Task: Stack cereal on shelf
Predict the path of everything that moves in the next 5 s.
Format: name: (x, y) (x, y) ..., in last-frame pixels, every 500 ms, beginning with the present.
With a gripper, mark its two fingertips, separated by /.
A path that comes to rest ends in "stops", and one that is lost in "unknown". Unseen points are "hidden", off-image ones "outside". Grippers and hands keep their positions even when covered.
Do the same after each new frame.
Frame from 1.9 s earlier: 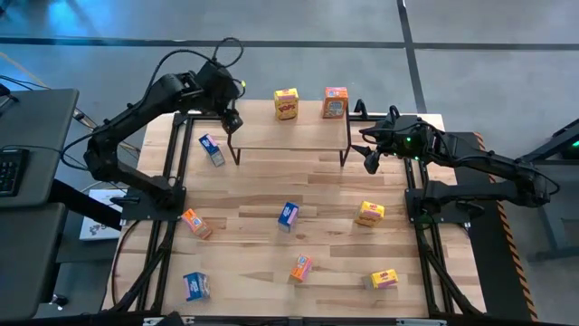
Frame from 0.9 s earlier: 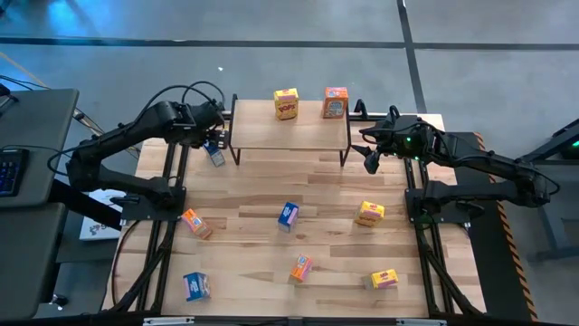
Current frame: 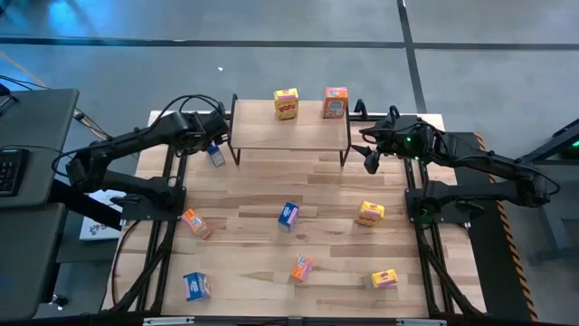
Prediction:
blue cereal box: (212, 150) (212, 150) (212, 150) (212, 150) (212, 150) (212, 150) (210, 152) (208, 152) (206, 150) (204, 145) (202, 139)
robot's left gripper: (202, 144)/(215, 140) (201, 146)/(216, 140) (200, 146)/(216, 140) (202, 146)/(217, 140) (201, 147)/(215, 142) (204, 147)/(213, 144) (203, 148)/(211, 145) (203, 147)/(210, 145) (202, 144)/(209, 142) (198, 140)/(205, 139) (192, 136)/(199, 135)

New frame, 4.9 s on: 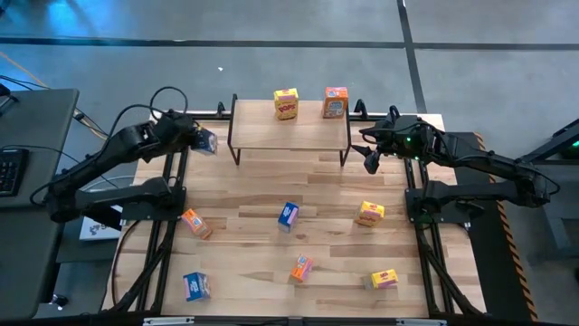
blue cereal box: (202, 140) (201, 133) (202, 123) (211, 105) (223, 97) (235, 97) (245, 98) (247, 102) stops
robot's left gripper: (193, 136)/(200, 136) (191, 133)/(197, 133) (194, 120)/(199, 121) (196, 100)/(202, 103) (214, 92)/(219, 96) (229, 86)/(234, 92) (242, 90)/(243, 97) (243, 92)/(244, 99) (245, 97)/(245, 103) stops

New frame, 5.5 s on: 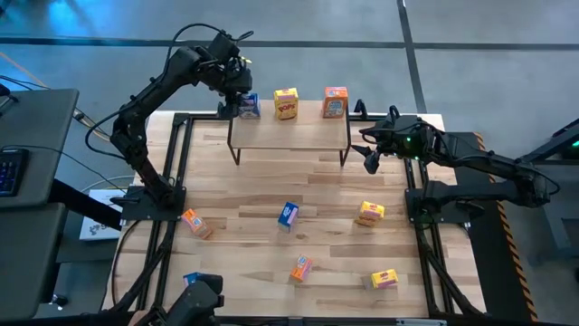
robot's left gripper: (247, 95)/(247, 105) (248, 92)/(247, 104) (245, 86)/(246, 100) (239, 86)/(242, 100) (233, 101)/(236, 115) (236, 124)/(239, 137) (241, 140)/(245, 152) (246, 153)/(251, 165) (247, 165)/(252, 177) stops
robot's right gripper: (352, 146)/(359, 132) (352, 146)/(359, 132) (352, 146)/(359, 132) (352, 146)/(359, 132) (352, 146)/(359, 132) (352, 146)/(359, 132) (352, 146)/(359, 132) (352, 147)/(359, 132) (354, 164)/(359, 153) (354, 168)/(357, 156) (351, 165)/(354, 152)

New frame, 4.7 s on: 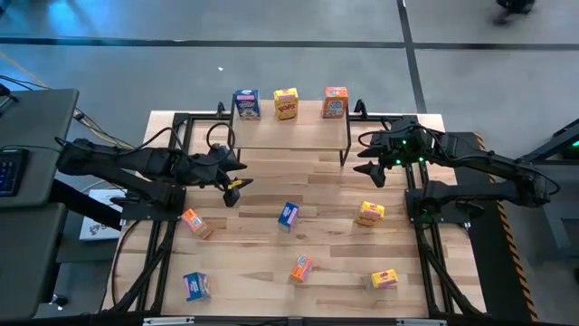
robot's right gripper: (354, 168)/(357, 156) (348, 163)/(351, 151) (342, 173)/(341, 158) (336, 198)/(330, 181) (328, 233)/(318, 216) (322, 257)/(311, 242) (314, 265)/(302, 251) (310, 268)/(297, 253) (308, 269)/(295, 255) stops

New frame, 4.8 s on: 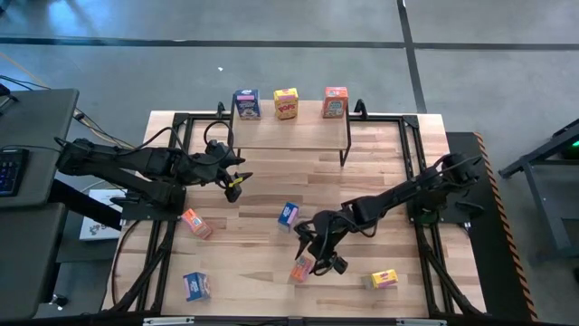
orange cereal box: (301, 268) (301, 268) (301, 268) (300, 260) (298, 241) (297, 222) (308, 182) (321, 137) (331, 113) (335, 119) (336, 121)
robot's left gripper: (246, 160)/(252, 173) (246, 160)/(252, 173) (246, 160)/(252, 173) (246, 160)/(252, 173) (246, 160)/(252, 173) (246, 160)/(252, 173) (246, 160)/(252, 173) (244, 154)/(251, 167) (240, 142)/(249, 153) (239, 134)/(248, 144) (240, 122)/(250, 134)
robot's right gripper: (310, 273)/(297, 260) (309, 271)/(296, 258) (307, 269)/(299, 260) (303, 266)/(295, 257) (299, 254)/(291, 244) (302, 231)/(295, 221) (313, 168)/(310, 155) (328, 119)/(329, 106) (338, 112)/(339, 102) (340, 119)/(342, 110) (341, 117)/(343, 108)

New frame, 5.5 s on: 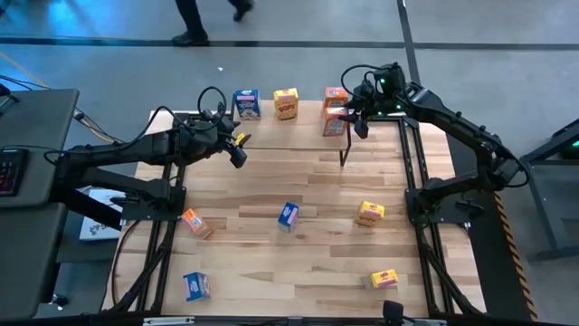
robot's right gripper: (340, 118)/(341, 109) (340, 117)/(342, 108) (340, 116)/(342, 108) (340, 117)/(342, 107) (341, 117)/(345, 104) (353, 112)/(358, 100) (366, 127)/(371, 114) (372, 166)/(374, 155) (380, 186)/(383, 173) (376, 208)/(378, 195) (375, 215)/(378, 202)

